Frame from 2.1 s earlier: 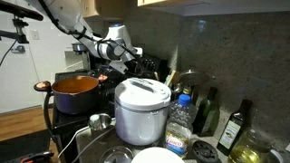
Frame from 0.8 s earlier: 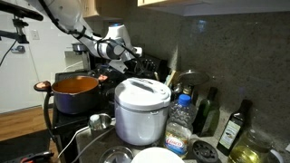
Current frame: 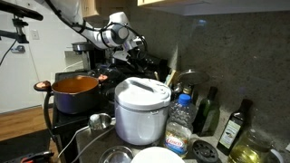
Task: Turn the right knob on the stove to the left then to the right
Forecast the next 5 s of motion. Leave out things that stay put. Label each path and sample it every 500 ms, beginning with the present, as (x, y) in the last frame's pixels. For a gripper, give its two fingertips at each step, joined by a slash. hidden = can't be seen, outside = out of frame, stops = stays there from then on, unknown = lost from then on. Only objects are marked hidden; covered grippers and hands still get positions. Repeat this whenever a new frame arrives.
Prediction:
gripper: (146, 72)/(138, 70) (146, 70)/(139, 68) (151, 68)/(144, 66) (154, 66)/(146, 63) (151, 66)/(143, 63) (148, 66)/(141, 63) (148, 66)/(142, 64) (147, 67)/(145, 66) (146, 68)/(145, 68) (145, 69)/(143, 68) (147, 67)/(141, 65)

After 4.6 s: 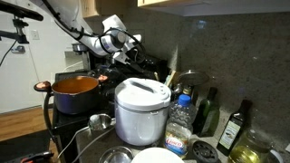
gripper: (145, 68)/(143, 67) (147, 67)/(141, 64) (150, 66)/(143, 64) (150, 66)/(145, 65) (148, 66)/(146, 65) (148, 66)/(146, 65) (148, 66)/(146, 65) (148, 66)/(146, 66) (148, 66)/(146, 66) (146, 69)/(144, 69) (144, 77)/(140, 77)

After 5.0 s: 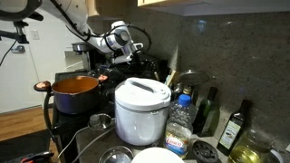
gripper: (144, 77)/(140, 77) (146, 73)/(138, 74) (139, 71)/(131, 69) (136, 68)/(128, 65) (133, 68)/(124, 63) (132, 68)/(124, 63) (139, 72)/(130, 68) (147, 71)/(137, 68) (150, 69)/(141, 66) (150, 68)/(144, 67) (149, 68)/(147, 67)

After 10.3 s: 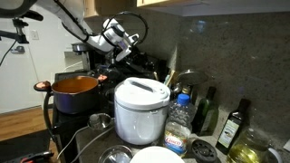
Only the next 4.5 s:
gripper: (148, 67)/(146, 68) (149, 67)/(146, 69) (149, 68)/(147, 69) (149, 69)/(146, 69) (148, 69)/(146, 69) (148, 74)/(144, 72) (149, 74)/(141, 70) (148, 70)/(139, 66) (136, 68)/(128, 62) (136, 70)/(128, 64)

